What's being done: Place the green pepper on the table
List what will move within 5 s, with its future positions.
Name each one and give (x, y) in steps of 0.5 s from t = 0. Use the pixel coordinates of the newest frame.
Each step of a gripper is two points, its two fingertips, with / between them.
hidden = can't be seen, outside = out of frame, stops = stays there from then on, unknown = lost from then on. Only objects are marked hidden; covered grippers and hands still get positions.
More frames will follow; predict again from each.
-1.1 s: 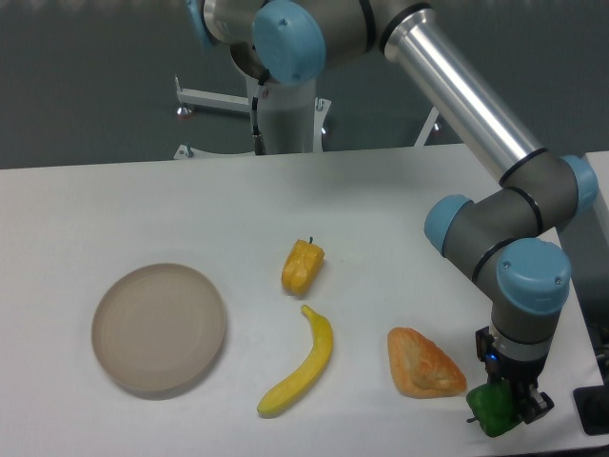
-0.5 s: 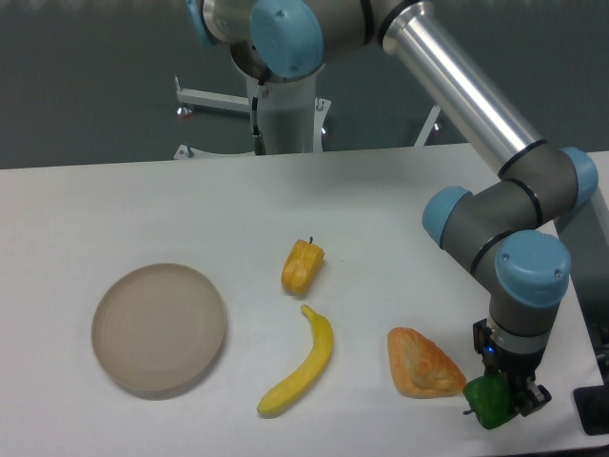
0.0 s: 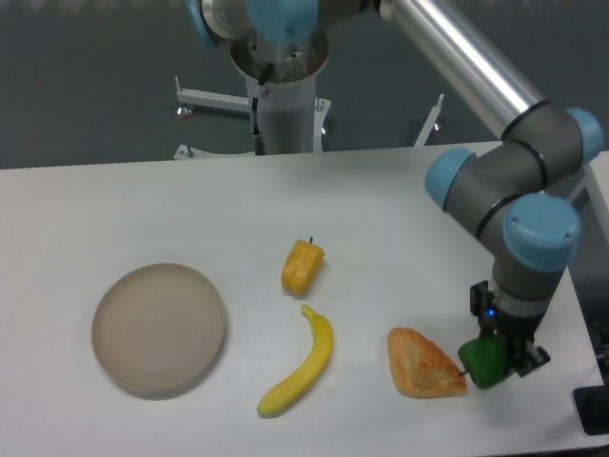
green pepper: (486, 361) (485, 306) (474, 287) (463, 268) (453, 262) (444, 265) (436, 268) (433, 270) stops
gripper: (508, 368)/(489, 343) (505, 311)/(487, 289) (486, 277)/(472, 256) (477, 263)/(463, 243) (472, 263)/(458, 243) (460, 269)/(446, 249) (452, 272)/(437, 253) (449, 274)/(435, 254) (447, 276)/(432, 256) (446, 278)/(431, 257) (453, 283)/(429, 249)

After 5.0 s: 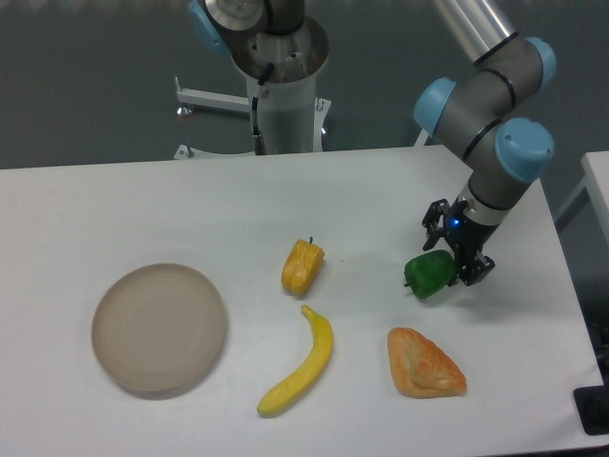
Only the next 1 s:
gripper: (453, 283)/(429, 249) (474, 284)/(444, 245) (511, 279)/(478, 240)

